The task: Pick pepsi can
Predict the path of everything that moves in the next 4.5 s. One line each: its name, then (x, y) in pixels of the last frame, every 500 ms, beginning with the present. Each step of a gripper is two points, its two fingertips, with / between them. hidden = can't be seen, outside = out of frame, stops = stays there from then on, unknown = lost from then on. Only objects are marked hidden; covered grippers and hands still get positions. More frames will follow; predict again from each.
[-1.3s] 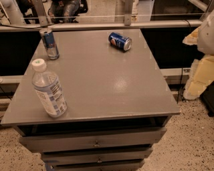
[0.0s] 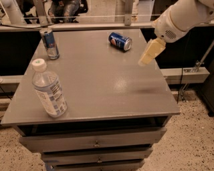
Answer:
blue pepsi can: (120, 41) (120, 41) (120, 41) (120, 41) (120, 41) (120, 41) (120, 40) (118, 41) (117, 39) (117, 36)
robot gripper with yellow fingers: (141, 64)/(150, 42) (135, 59)/(145, 40) (130, 55)/(141, 38) (123, 50)/(135, 35) (114, 46)/(126, 33) (111, 47)/(124, 34) (112, 45)/(121, 35) (111, 44)/(118, 35) (111, 42)/(116, 32) (111, 40)/(115, 28)

